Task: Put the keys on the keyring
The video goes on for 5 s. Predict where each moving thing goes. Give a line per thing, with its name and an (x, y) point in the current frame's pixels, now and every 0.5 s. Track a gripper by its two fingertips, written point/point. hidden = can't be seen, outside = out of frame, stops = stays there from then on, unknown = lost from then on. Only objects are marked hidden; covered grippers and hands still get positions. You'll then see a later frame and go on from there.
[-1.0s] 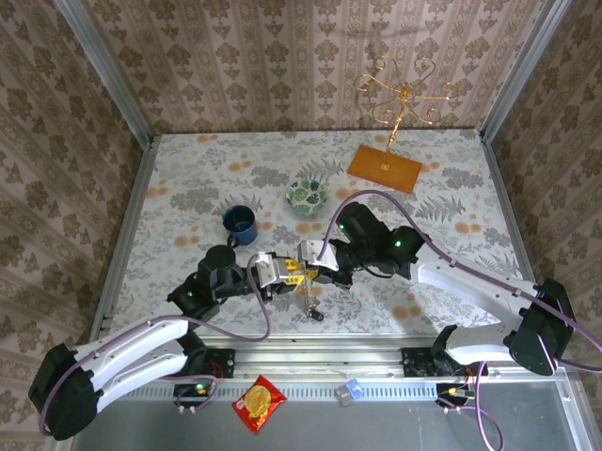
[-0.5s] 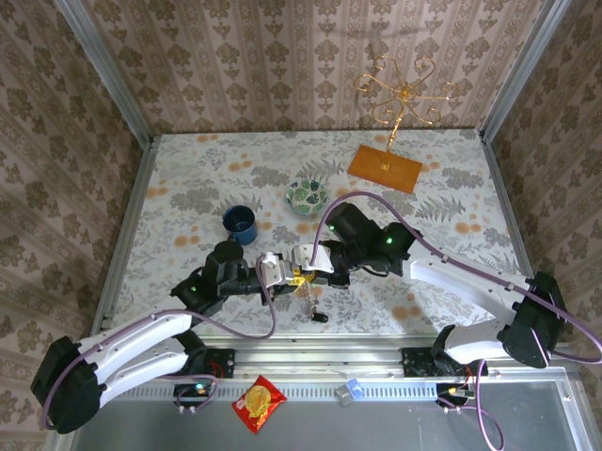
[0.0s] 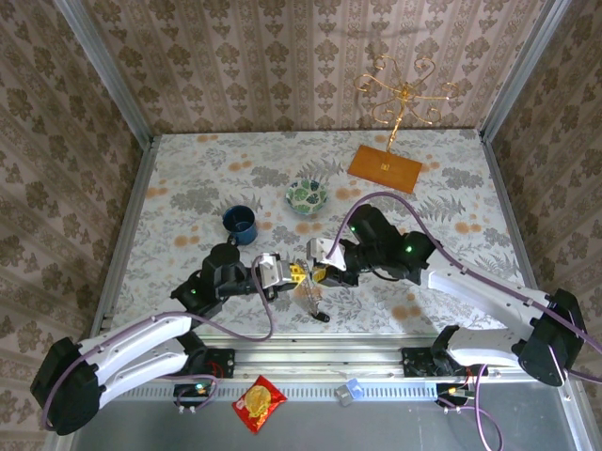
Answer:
key with black tag: (320, 316) (320, 316) (320, 316) (319, 316) (318, 316) (317, 315) (317, 314) (317, 312) (310, 311) (305, 306) (307, 306)

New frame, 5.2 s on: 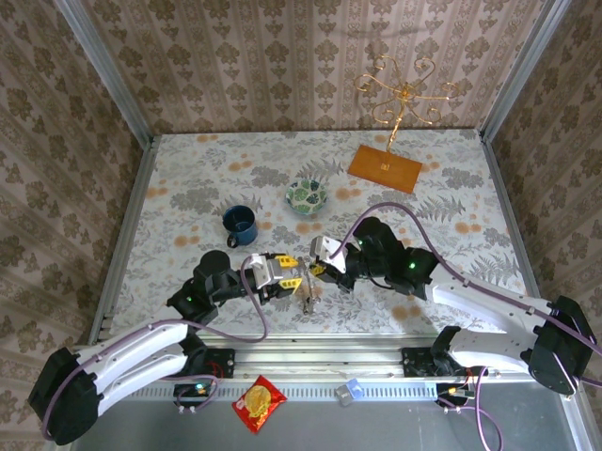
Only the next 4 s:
metal keyring disc: (307, 282) (292, 283) (266, 277) (274, 277) (295, 281) (302, 281) stops
key with black tag: (308, 306) (300, 309) (266, 309) (252, 300) (264, 295) (276, 299) (283, 302) stops
robot's left gripper: (298, 264)/(301, 278) (251, 230)/(272, 249) (188, 219)/(220, 221) (178, 223)/(218, 222) (169, 227)/(209, 223) (159, 232)/(196, 225) (170, 230)/(205, 226) (181, 224)/(214, 223) (177, 214)/(210, 213)
robot's right gripper: (312, 269)/(313, 268) (309, 262)/(309, 261) (260, 266)/(260, 265) (295, 273)/(295, 273) (341, 286)/(342, 271) (377, 224)/(410, 209) (395, 224)/(427, 219) (401, 206)/(433, 205) (400, 208)/(433, 206)

